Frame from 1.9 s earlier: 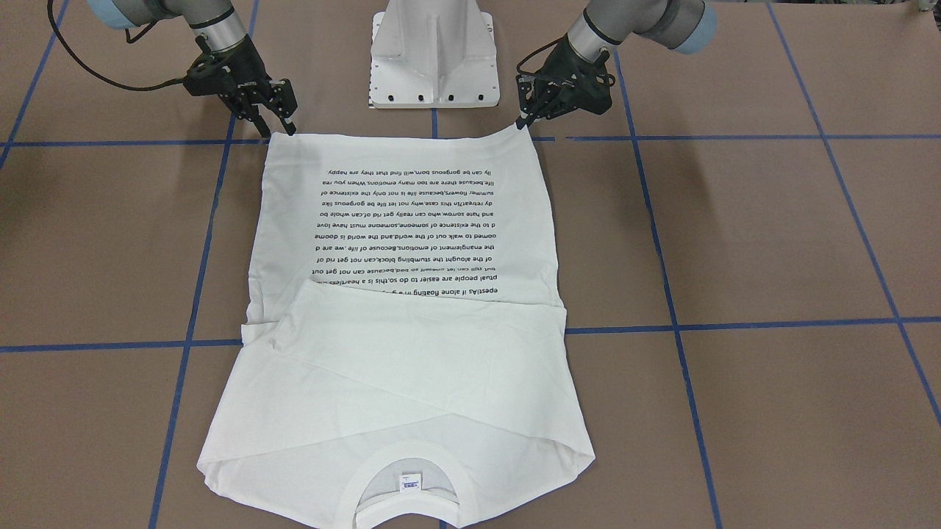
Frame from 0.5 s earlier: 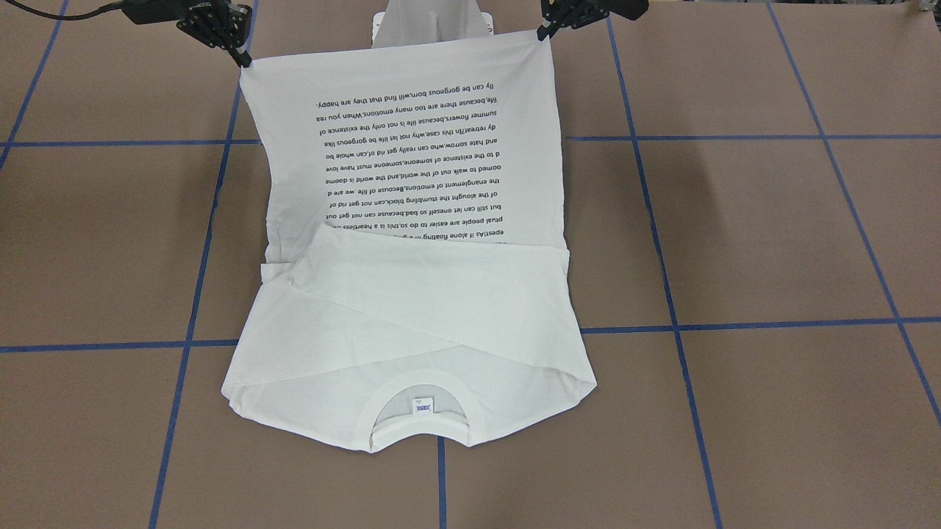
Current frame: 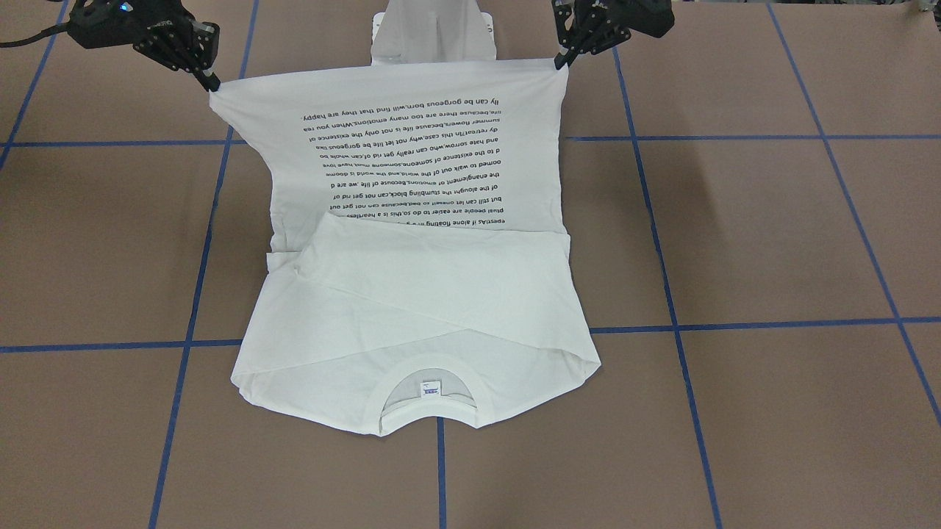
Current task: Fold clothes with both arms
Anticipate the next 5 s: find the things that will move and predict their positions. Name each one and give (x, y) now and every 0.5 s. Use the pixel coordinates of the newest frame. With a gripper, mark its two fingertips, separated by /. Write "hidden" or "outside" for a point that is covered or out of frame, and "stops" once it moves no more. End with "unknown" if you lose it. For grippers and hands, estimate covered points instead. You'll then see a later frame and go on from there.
white T-shirt with black text: (415, 253) (415, 278) (416, 302) (419, 313) (421, 319) stops
robot's left gripper: (560, 72)/(558, 71) (590, 144)/(588, 144) (591, 211)/(589, 211) (597, 287)/(595, 287) (592, 345)/(591, 345) (595, 360)/(593, 360) (605, 354)/(584, 351) (617, 294)/(565, 283) (585, 244)/(538, 233) (580, 238)/(537, 228) (574, 238)/(540, 232)
robot's right gripper: (217, 92)/(216, 93) (230, 154)/(228, 154) (221, 222)/(219, 222) (224, 291)/(222, 291) (232, 357)/(231, 357) (246, 369)/(244, 369) (256, 372)/(232, 371) (272, 366)/(207, 367) (272, 361)/(205, 363) stops

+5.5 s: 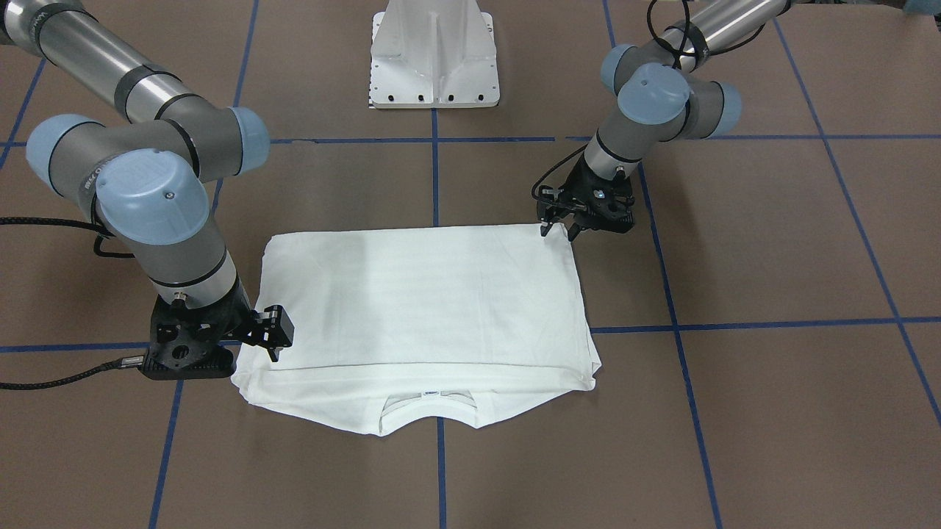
white T-shirt with black text: (422, 320) (422, 320) (427, 320) (482, 321) (534, 326) (574, 349) (603, 366) stops
robot's left gripper: (568, 239)/(543, 234) (563, 236)/(541, 231) (553, 233)/(550, 232) (590, 236)/(589, 236) (711, 322)/(710, 322) (769, 413)/(768, 412) (790, 420)/(756, 414) (807, 407)/(743, 394) stops
robot's right gripper: (274, 357)/(207, 359) (271, 357)/(204, 359) (271, 357)/(204, 359) (272, 356)/(205, 358) (287, 347)/(221, 350) (305, 337)/(241, 341) (384, 346)/(322, 349) (470, 367)/(411, 370) (493, 370)/(451, 373) (496, 373)/(469, 375) (493, 376)/(471, 378)

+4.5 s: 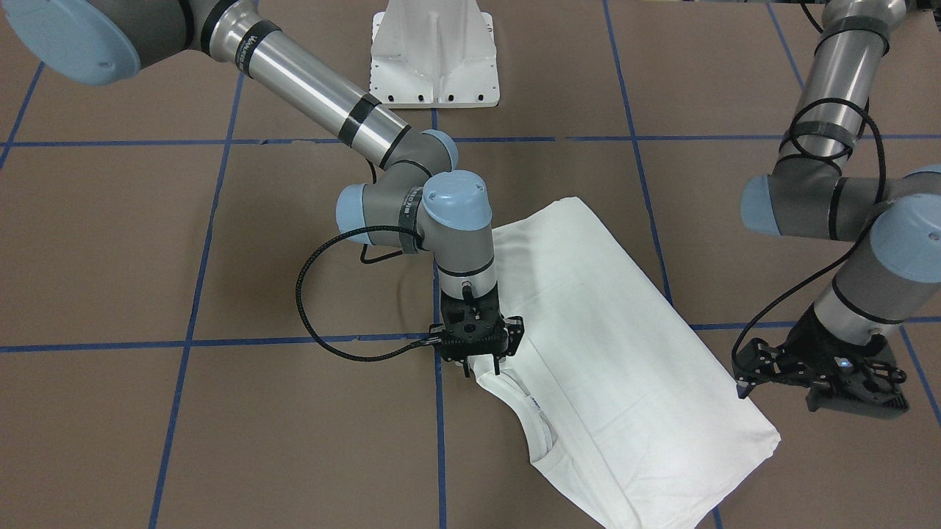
white T-shirt with black text: (603, 366) (603, 366) (603, 366) (597, 363) (591, 360) (570, 352) (523, 335) (476, 318) (445, 307) stops
robot's right gripper: (496, 373)/(469, 375) (493, 376)/(471, 378) (492, 374)/(470, 377) (490, 372)/(474, 374) (484, 368)/(481, 369) (440, 322)/(437, 322) (371, 263)/(369, 263) (354, 239)/(350, 239) (395, 246)/(353, 250) (420, 248)/(368, 252) (419, 211)/(369, 217)

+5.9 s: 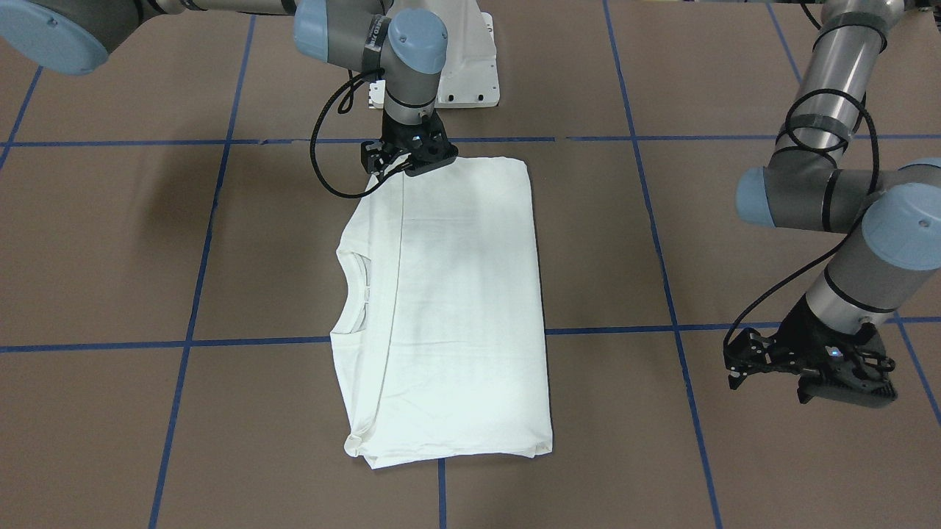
robot's left gripper: (797, 398)/(733, 384) (796, 397)/(732, 384) (796, 397)/(731, 383) (796, 398)/(732, 384) (796, 397)/(731, 383) (792, 391)/(728, 377) (717, 309)/(663, 297) (614, 221)/(569, 212) (542, 179)/(504, 171) (532, 173)/(495, 166) (529, 169)/(492, 163)
robot's right gripper: (416, 166)/(379, 179) (402, 167)/(382, 176) (396, 168)/(393, 169) (374, 159)/(374, 159) (353, 150)/(351, 151) (372, 146)/(339, 158) (386, 146)/(336, 159) (374, 146)/(326, 154) (376, 142)/(330, 149) stops

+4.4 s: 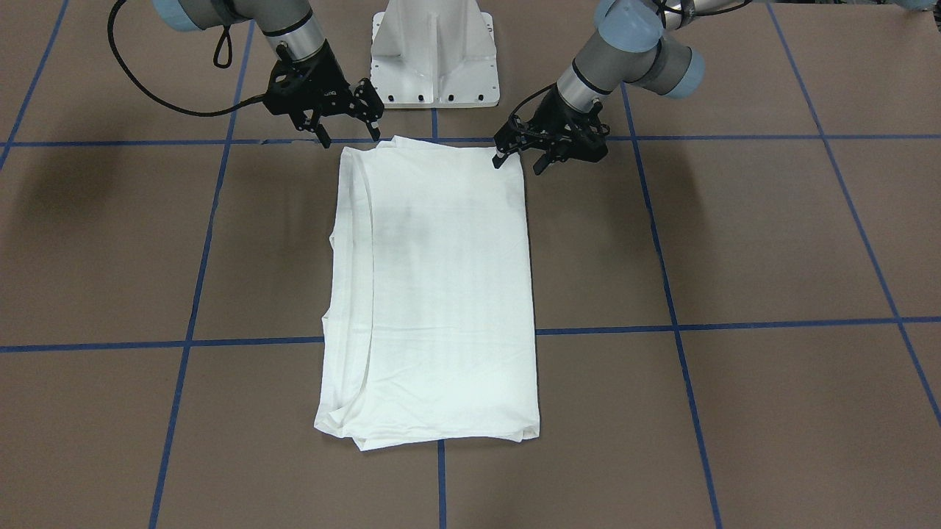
robot's left gripper: (533, 173)/(495, 167) (529, 170)/(492, 163) (525, 168)/(490, 162) (515, 165)/(488, 160) (499, 162)/(497, 162) stops
robot's right gripper: (377, 141)/(332, 148) (378, 140)/(333, 146) (379, 139)/(333, 146) (378, 139)/(333, 145) (382, 137)/(338, 140) (381, 144)/(346, 130) (387, 156)/(361, 136) (393, 165)/(368, 143) (395, 165)/(371, 144) (394, 166)/(374, 149) (392, 162)/(381, 153)

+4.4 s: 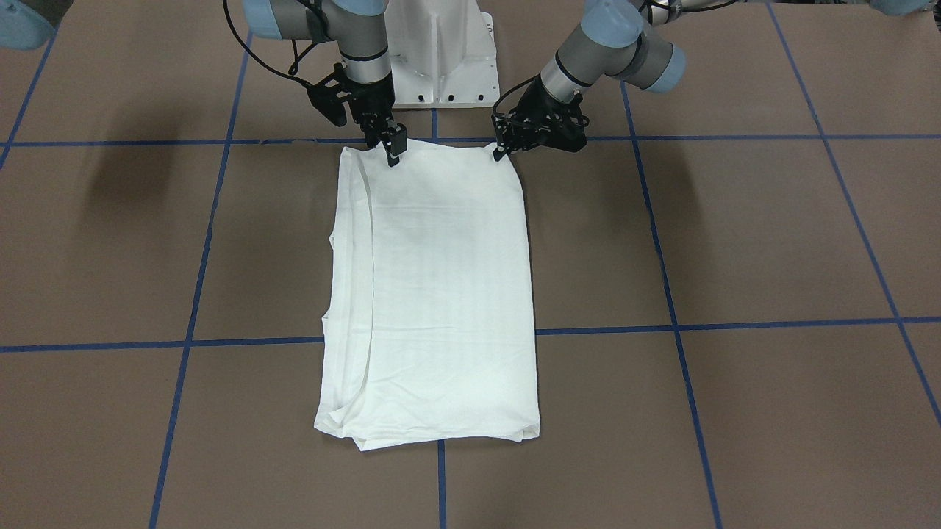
white T-shirt with black text: (432, 294) (432, 293) (432, 293) (432, 257) (433, 221) (434, 222) (436, 251) (439, 280) (440, 290) stops
robot's left gripper: (497, 160)/(496, 160) (496, 160)/(495, 159) (495, 158)/(494, 157) (490, 136)/(489, 135) (490, 79)/(489, 78) (498, 128)/(497, 128) (518, 227)/(517, 227) (529, 297)/(528, 297) (553, 314)/(527, 313) (623, 318)/(570, 305) (631, 317)/(577, 304)
robot's right gripper: (394, 166)/(373, 148) (392, 163)/(379, 152) (388, 157)/(387, 156) (382, 131)/(380, 129) (373, 93)/(371, 92) (365, 130)/(363, 129) (379, 207)/(377, 206) (388, 274)/(386, 272) (399, 300)/(378, 291) (441, 288)/(391, 270) (440, 314)/(390, 298)

